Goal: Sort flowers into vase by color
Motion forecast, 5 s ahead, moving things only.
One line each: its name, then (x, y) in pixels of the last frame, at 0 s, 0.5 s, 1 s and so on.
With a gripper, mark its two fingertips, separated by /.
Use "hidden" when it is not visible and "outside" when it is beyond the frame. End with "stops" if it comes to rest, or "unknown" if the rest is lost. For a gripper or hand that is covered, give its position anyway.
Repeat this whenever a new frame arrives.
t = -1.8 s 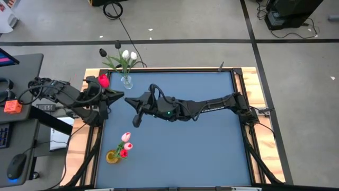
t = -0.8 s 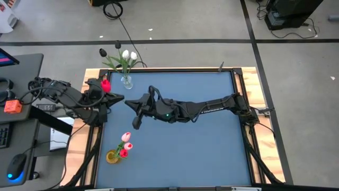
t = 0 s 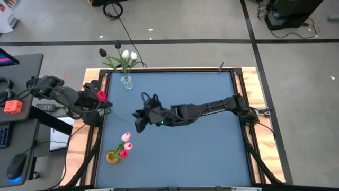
red tulip: (110, 107) (106, 132) (107, 135) (107, 137) (107, 137) (110, 138) (114, 140) stops
robot's left gripper: (113, 105)/(113, 105) (105, 136)/(105, 136) (108, 136)/(108, 136) (110, 139)/(110, 139) (107, 135)/(107, 135) (111, 140)/(110, 140) (102, 140)/(97, 147) (105, 111)/(102, 117) (111, 95)/(111, 95) (130, 103)/(130, 103) (137, 97)/(137, 97)
robot's right gripper: (133, 113)/(136, 111) (141, 124)/(145, 122) (142, 127)/(146, 124) (143, 128)/(147, 125) (143, 129)/(147, 126) (146, 133)/(149, 130) (145, 133)/(149, 130) (160, 111)/(163, 107) (176, 89)/(176, 89) (184, 89)/(184, 89) (201, 84)/(201, 83)

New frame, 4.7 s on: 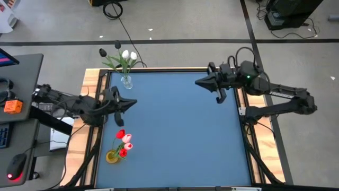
robot's left gripper: (137, 102)/(137, 102) (137, 98)/(137, 98) (129, 101)/(129, 101) (127, 104)/(127, 104) (127, 105)/(127, 105) (132, 109)/(132, 109) stops
robot's right gripper: (195, 84)/(195, 84) (201, 87)/(201, 87) (206, 93)/(206, 93) (207, 99)/(207, 99) (209, 102)/(209, 102) (210, 100)/(210, 99) (212, 102)/(211, 102) (211, 93)/(211, 92) (211, 94)/(211, 93) (226, 101)/(225, 100) (237, 106)/(236, 105)

